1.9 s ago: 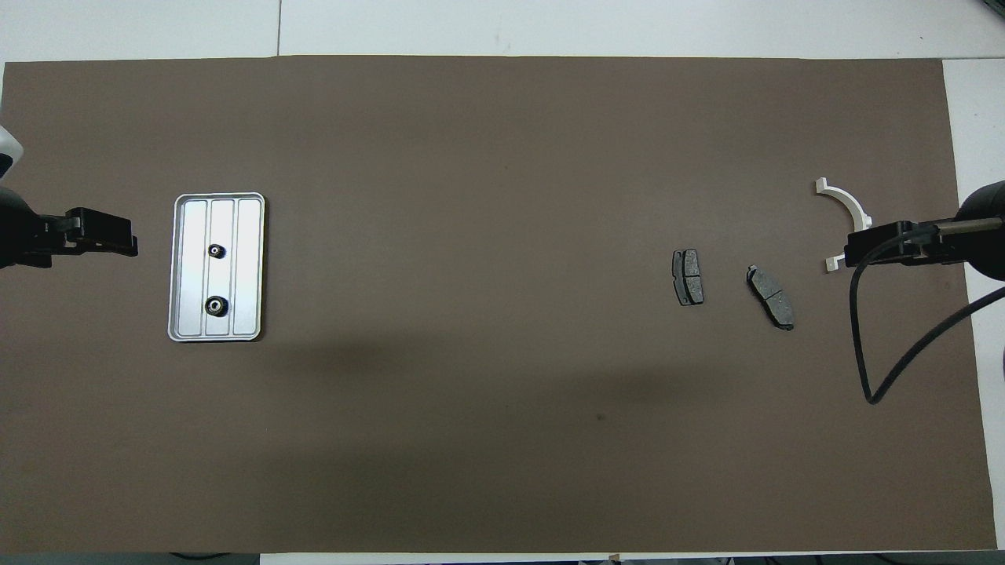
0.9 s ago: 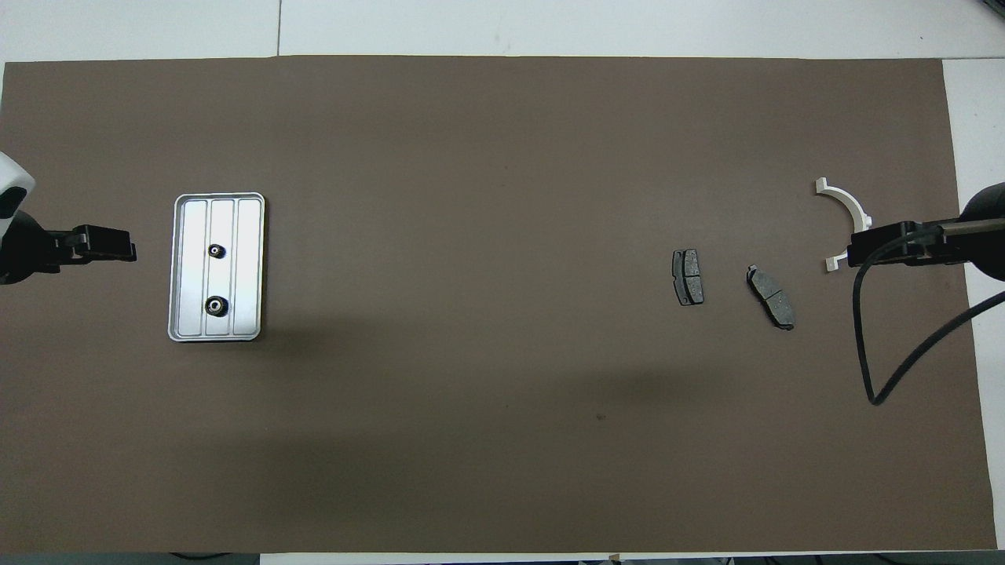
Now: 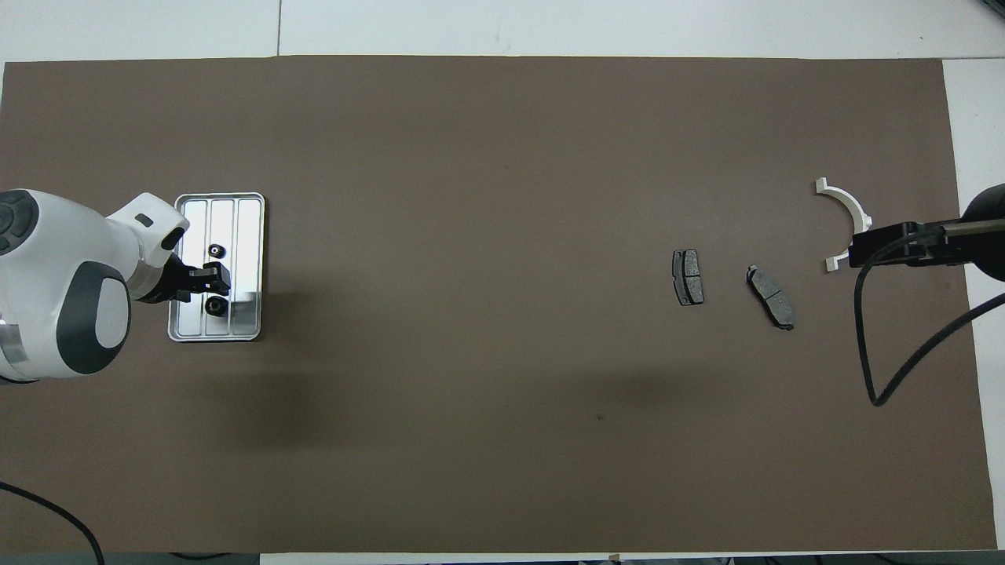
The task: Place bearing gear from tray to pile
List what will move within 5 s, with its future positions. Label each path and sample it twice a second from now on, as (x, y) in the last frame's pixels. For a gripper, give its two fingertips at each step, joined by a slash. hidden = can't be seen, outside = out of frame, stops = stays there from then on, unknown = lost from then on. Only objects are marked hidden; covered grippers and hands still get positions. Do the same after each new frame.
larger black bearing gear: (217, 306) (217, 306) (217, 306) (217, 306) (217, 306) (223, 299) (243, 265) hidden hidden hidden (455, 276)
robot's left gripper: (215, 283)/(179, 290) (224, 295)/(190, 301) (229, 301)/(195, 308) (227, 301)/(198, 307) (228, 301)/(200, 307) (225, 300)/(204, 304) (308, 243)/(288, 253) (449, 257)/(431, 267) (457, 257)/(439, 268) (462, 268)/(445, 278) (466, 259)/(437, 277)

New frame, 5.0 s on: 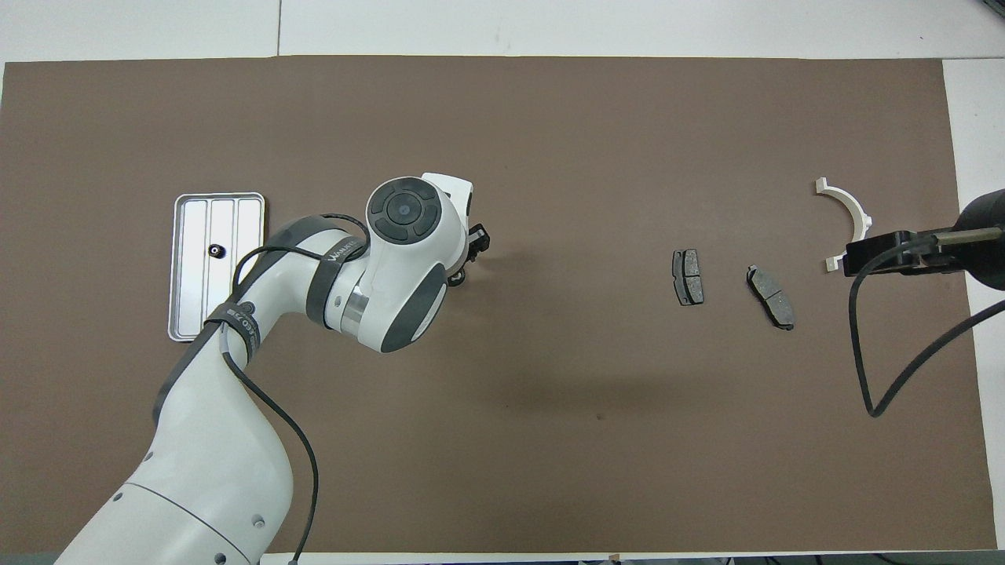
robot's left gripper: (465, 256)/(434, 276) (336, 242)/(279, 261) (232, 243)/(181, 253) (236, 245)/(197, 253) (222, 247)/(188, 253) (222, 246)/(193, 251) (224, 246)/(196, 251) (219, 246)/(206, 248) (204, 240)/(190, 243) stops
robot's right gripper: (943, 262)/(851, 265) (910, 266)/(819, 268) (716, 288)/(634, 270) (560, 282)/(499, 253) (498, 268)/(446, 244) (482, 275)/(432, 256) (475, 272)/(426, 252) (476, 273)/(428, 254) (479, 274)/(435, 256) (480, 283)/(437, 264) (462, 278)/(444, 269)

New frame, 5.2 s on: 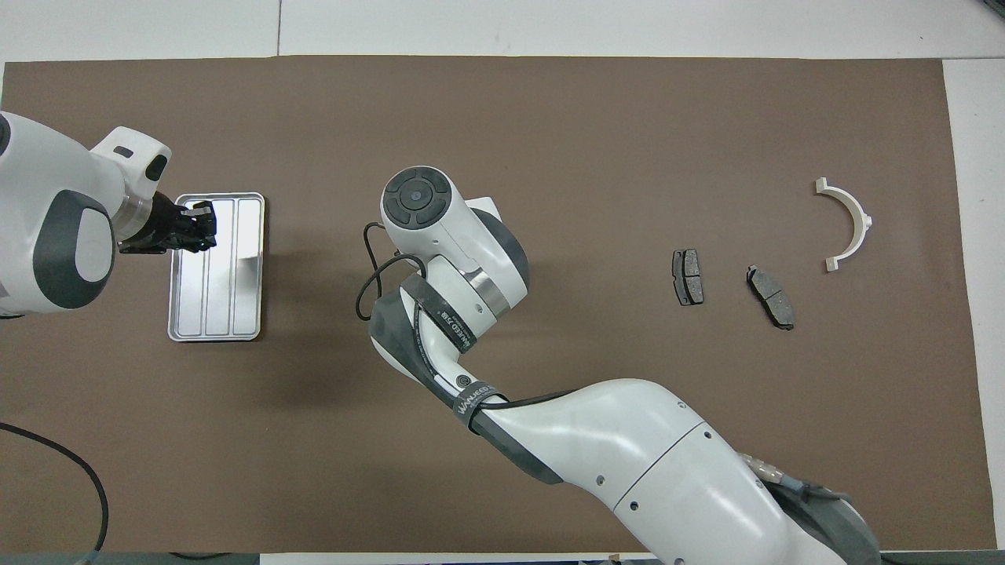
smaller black bearing gear: (203, 243) (263, 239) (355, 245) hidden (458, 268) (458, 268) (458, 268) (458, 268) (458, 268) hidden hidden
robot's left gripper: (207, 238)/(193, 244) (271, 234)/(257, 240) (406, 244)/(394, 252) (458, 257)/(447, 265) (462, 260)/(448, 270) (356, 208)/(299, 240) (177, 254)/(99, 282) (150, 264)/(73, 286) (144, 250)/(68, 270) (154, 245)/(78, 264) (154, 246)/(79, 265)
robot's right gripper: (462, 278)/(444, 270) (500, 254)/(481, 247) (648, 174)/(622, 176) (752, 143)/(730, 149) (731, 175)/(712, 179) (726, 178)/(707, 182) (732, 182)/(689, 188) (645, 214)/(586, 199) (529, 270)/(480, 239) (489, 283)/(443, 254) (486, 282)/(442, 255)

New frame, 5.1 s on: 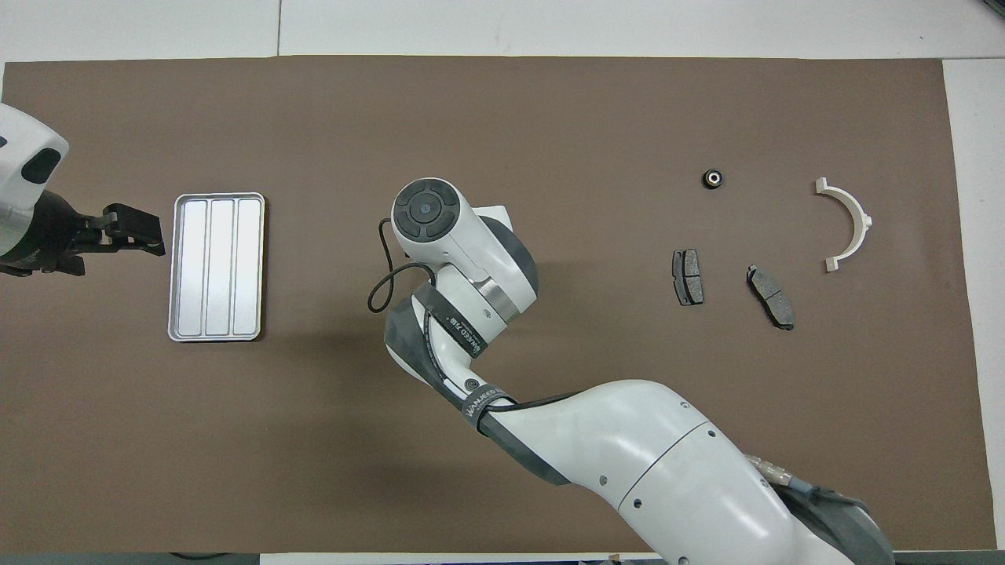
robot's left gripper: (154, 245)/(78, 265) (141, 246)/(63, 266) (120, 243)/(37, 265) stops
robot's right gripper: (485, 281)/(442, 255) (477, 274)/(445, 255) (467, 266)/(456, 259) (519, 247)/(506, 241) (700, 172)/(682, 173) (787, 156)/(772, 159) (782, 172)/(768, 175) (779, 172)/(766, 175) (778, 172)/(761, 176) (808, 157)/(753, 172) (835, 143)/(769, 165)

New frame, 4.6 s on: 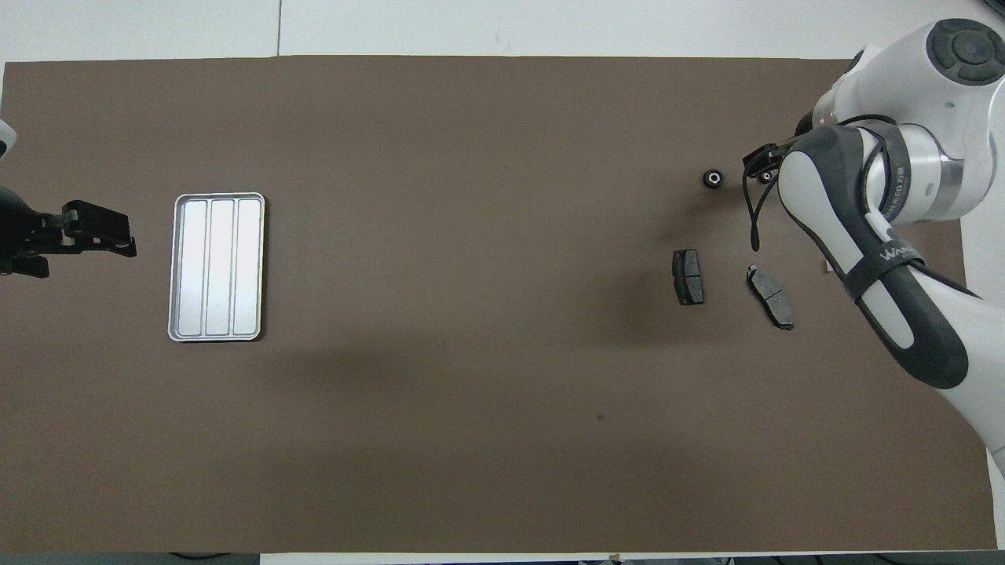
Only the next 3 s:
robot's right gripper: (815, 155)/(757, 171) (841, 142)/(773, 164) (888, 147)/(811, 172) (943, 225)/(850, 240) (971, 260)/(882, 264) (958, 260)/(868, 265) (958, 260)/(868, 265)

